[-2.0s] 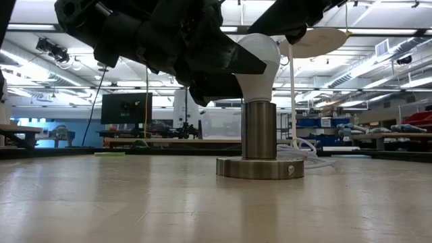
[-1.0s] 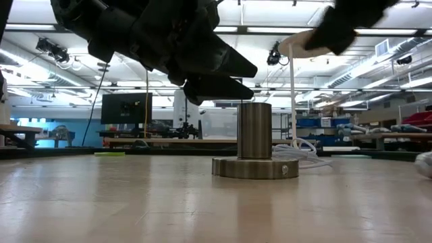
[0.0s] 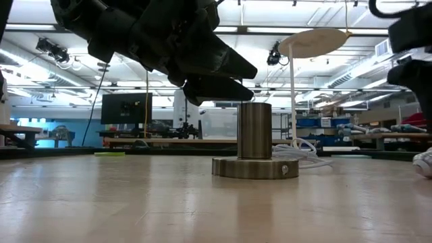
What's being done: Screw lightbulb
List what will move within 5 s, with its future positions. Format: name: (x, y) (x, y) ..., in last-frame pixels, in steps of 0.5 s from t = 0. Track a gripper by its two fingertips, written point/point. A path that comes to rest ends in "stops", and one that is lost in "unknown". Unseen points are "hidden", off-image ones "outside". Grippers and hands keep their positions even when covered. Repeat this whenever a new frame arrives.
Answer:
white lightbulb: (431, 161) (431, 161) (431, 161) (431, 160) (431, 155) (423, 109) (380, 45) (331, 15) (321, 12) (312, 11) (307, 10)
robot's left gripper: (252, 95)/(255, 74) (252, 95)/(255, 74) (251, 74)/(251, 46) (247, 79)/(246, 53) (247, 78)/(247, 52) (245, 62)/(242, 29) (216, 59)/(211, 31) (225, 85)/(220, 62) (253, 27)/outside outside (254, 20)/outside
robot's right gripper: outside outside outside outside outside outside (399, 43)/(366, 50) (353, 29)/(330, 39) (342, 27)/(321, 36) (325, 27)/(307, 35) (312, 27)/(297, 35)

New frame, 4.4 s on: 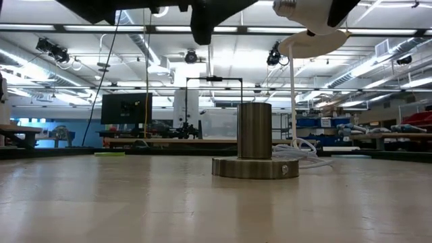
white lightbulb: (313, 11) (308, 10) (303, 9) (299, 7) (302, 5) (295, 3) (283, 1) hidden hidden hidden hidden
robot's left gripper: outside (257, 16)/outside (270, 19)/outside (274, 14)/outside (276, 11)/outside (270, 6)/outside outside outside outside (198, 4)/outside outside
robot's right gripper: (330, 27)/(311, 35) (312, 28)/(297, 35) (309, 25)/(294, 33) (314, 23)/(297, 33) (315, 21)/(297, 33) (328, 16)/(304, 28) (327, 23)/(308, 30) (321, 83)/(310, 85) (269, 71)/(267, 79) (245, 78)/(244, 80) (238, 80)/(238, 84)

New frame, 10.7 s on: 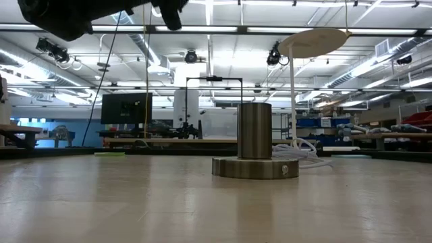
white lightbulb: hidden hidden (249, 2) (252, 21) (250, 44) (242, 64) (241, 68) (240, 73) (239, 78) (239, 81) (241, 81)
brushed metal lamp base: (255, 145) (255, 145) (255, 145) (255, 145) (255, 145) (253, 145) (249, 145) stops
robot's left gripper: outside (215, 21)/(218, 4) (214, 34)/(217, 19) (214, 40)/(217, 26) (213, 45)/(216, 32) (213, 47)/(215, 35) (210, 49)/(215, 39) (210, 50)/(216, 41) (216, 47)/(218, 34) (234, 55)/(238, 45) (241, 62)/(245, 54)
robot's right gripper: outside outside outside/(228, 8) (243, 7)/(245, 32) (227, 43)/(230, 64) (223, 81)/(229, 97) (212, 84)/(218, 96) (215, 85)/(221, 95) (215, 96)/(221, 104) stops

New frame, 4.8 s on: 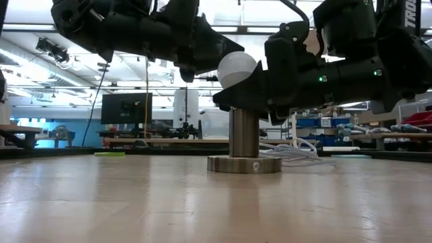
white lightbulb: (240, 80) (242, 82) (242, 82) (242, 80) (246, 80) (249, 79) (252, 76) (254, 75) (258, 74) (266, 71) (273, 72)
brushed metal lamp base: (244, 144) (250, 144) (251, 144) (251, 144) (259, 144) (261, 144) (257, 144) (254, 145) (262, 145) (275, 146) (288, 146)
white power cord: (297, 154) (298, 154) (298, 154) (298, 154) (302, 154) (302, 154) (301, 154) (300, 154) (303, 154) (308, 155) (311, 155)
robot's left gripper: (240, 62)/(244, 53) (241, 64)/(245, 56) (243, 59)/(246, 50) (237, 61)/(240, 53) (235, 64)/(238, 55) (239, 51)/(241, 40) (257, 53)/(260, 41) (268, 54)/(271, 42) (268, 54)/(271, 44) stops
robot's right gripper: (215, 98)/(221, 104) (216, 95)/(226, 106) (216, 92)/(226, 102) (216, 87)/(226, 97) (216, 88)/(226, 97) (216, 87)/(226, 95) (217, 79)/(226, 87) (220, 74)/(229, 83) (227, 68)/(237, 78) (242, 48)/(251, 69) (255, 30)/(260, 57)

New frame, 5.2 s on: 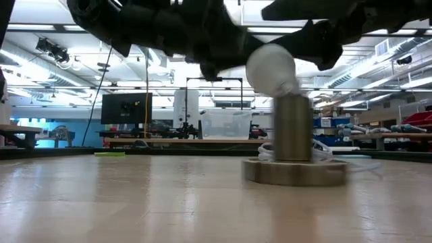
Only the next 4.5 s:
white lightbulb: (275, 73) (273, 148) (295, 148) (317, 148) (332, 149) (337, 149) (342, 150) (341, 150) (338, 149) (336, 149)
brushed metal lamp base: (294, 146) (365, 150) (365, 150) (330, 149) (276, 146) (274, 146) (272, 146) (266, 146) (262, 145) (257, 145)
robot's left gripper: (266, 60)/(269, 50) (266, 62)/(269, 52) (256, 52)/(255, 44) (236, 47)/(236, 47) (234, 56)/(234, 56) (203, 57)/(203, 57) (239, 115)/(239, 115) (244, 120)/(244, 120) (222, 124)/(222, 123) (226, 125)/(226, 117)
robot's right gripper: (262, 19)/(264, 49) (282, 9)/(278, 43) (385, 28)/(360, 63) (336, 99)/(334, 103) (261, 99)/(261, 101) (315, 73)/(313, 76) (302, 100)/(301, 101) (255, 101)/(255, 102) (267, 93)/(267, 96) (333, 83)/(310, 86)

